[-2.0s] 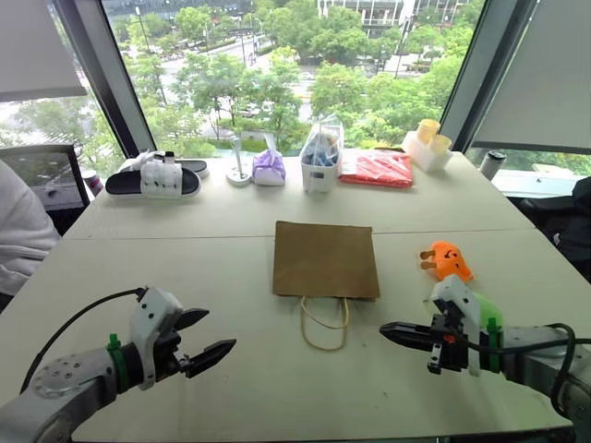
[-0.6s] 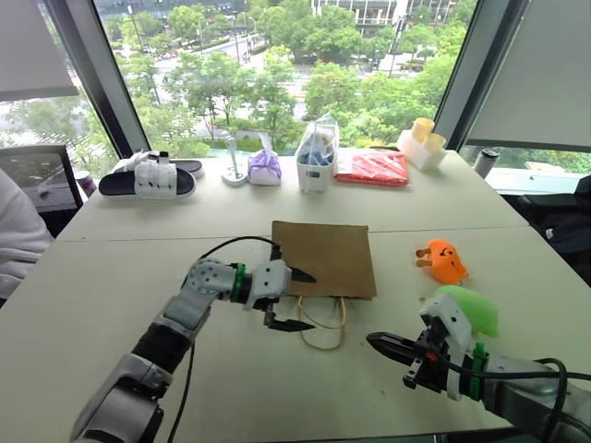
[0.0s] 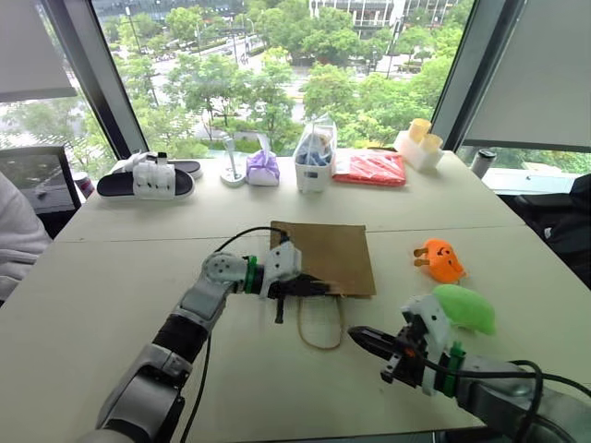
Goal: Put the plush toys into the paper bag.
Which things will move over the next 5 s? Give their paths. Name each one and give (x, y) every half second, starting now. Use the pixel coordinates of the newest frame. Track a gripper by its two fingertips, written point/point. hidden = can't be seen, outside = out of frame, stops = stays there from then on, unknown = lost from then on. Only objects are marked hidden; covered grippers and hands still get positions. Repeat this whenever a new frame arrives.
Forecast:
brown paper bag: (322, 260) (328, 259) (321, 263) (301, 274) (301, 280) (303, 279) (300, 277) (294, 269) (294, 265) (298, 264) (299, 264)
green plush toy: (463, 308) (455, 305) (452, 302) (446, 300) (446, 300) (446, 300) (446, 300) (446, 300) (447, 299) (442, 287) (399, 234)
orange plush toy: (440, 260) (432, 258) (430, 257) (424, 254) stops
left gripper: (330, 285)/(329, 290) (341, 235)/(341, 239) (348, 228)/(348, 231) (347, 206)/(347, 209) (367, 222)/(367, 226) (379, 221)/(379, 224) (371, 212)/(371, 215) (346, 217)/(346, 219) (346, 214)/(346, 217) (351, 209)/(351, 212) (356, 211)/(356, 214)
right gripper: (348, 330)/(348, 333) (336, 278)/(334, 281) (331, 267)/(330, 271) (310, 268)/(308, 272) (299, 265)/(297, 269) (297, 263)/(295, 267) (304, 266)/(302, 270) (357, 270)/(347, 274) (458, 267)/(423, 273) (438, 271)/(420, 285) (395, 227)/(380, 240)

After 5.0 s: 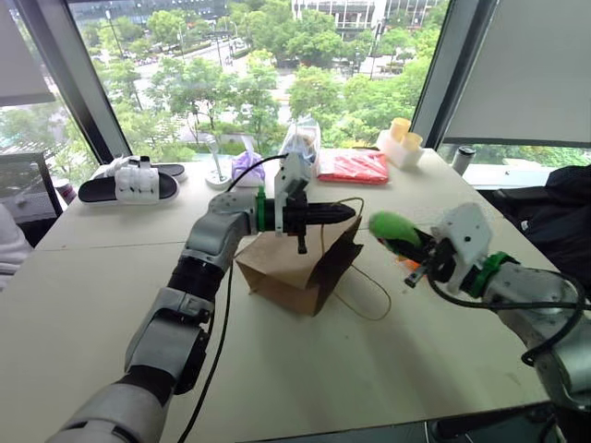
brown paper bag: (299, 264) (304, 267) (307, 269) (299, 262) (300, 267) (301, 267) (301, 267) (310, 275) (309, 271) stops
green plush toy: (399, 234) (357, 251) hidden hidden hidden hidden (306, 269) (317, 284) (313, 281) hidden hidden
orange plush toy: (424, 254) (424, 254) (424, 254) (424, 254) (420, 253) (387, 257) (353, 260) (335, 273) (330, 266) stops
left gripper: (356, 211)/(356, 214) (363, 210)/(363, 213) (367, 218)/(367, 221) (356, 212)/(356, 215) (358, 218)/(358, 221) (361, 216)/(361, 219) (364, 214)/(364, 217) (371, 210)/(371, 213) (366, 204)/(366, 206) (357, 195)/(357, 197) (357, 194)/(357, 197)
right gripper: (395, 227)/(380, 240) (349, 243)/(342, 257) (308, 250)/(301, 271) (355, 220)/(325, 259) (421, 234)/(397, 247) (390, 243)/(371, 257) (358, 253)/(344, 267) (335, 262)/(325, 281) (332, 249)/(316, 275) (367, 233)/(343, 267) (384, 280)/(373, 293)

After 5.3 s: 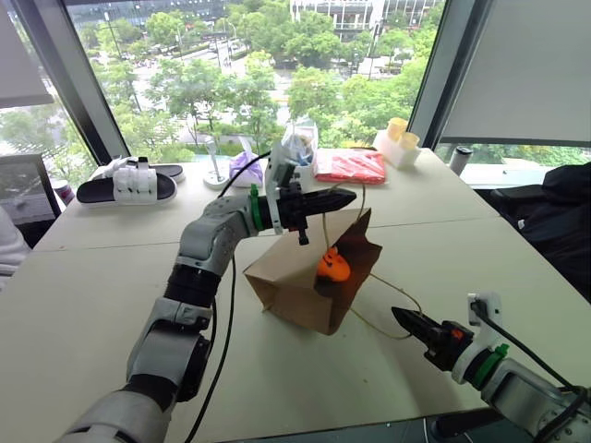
brown paper bag: (312, 271) (355, 243) (354, 241) (347, 253) (343, 258) (348, 258) (356, 258) (364, 258) (379, 263) (364, 266) (347, 269)
orange plush toy: (333, 266) hidden (354, 231) (350, 241) (347, 244) (352, 245) (361, 245) (370, 243) hidden hidden hidden
left gripper: (356, 194)/(356, 197) (344, 160)/(344, 163) (327, 157)/(329, 160) (322, 175)/(326, 177) (291, 195)/(301, 199) (286, 235)/(300, 248) (307, 257)/(322, 274) (329, 259)/(343, 274) (351, 252)/(358, 259) (331, 238)/(332, 240) (307, 244)/(307, 246)
right gripper: (393, 307)/(392, 309) (430, 206)/(427, 208) (433, 169)/(429, 171) (416, 185)/(411, 187) (402, 236)/(393, 238) (375, 274)/(367, 276) (357, 278)/(353, 280) (352, 277)/(348, 279) (367, 282)/(363, 284) (385, 296)/(382, 298) (393, 303)/(391, 305)

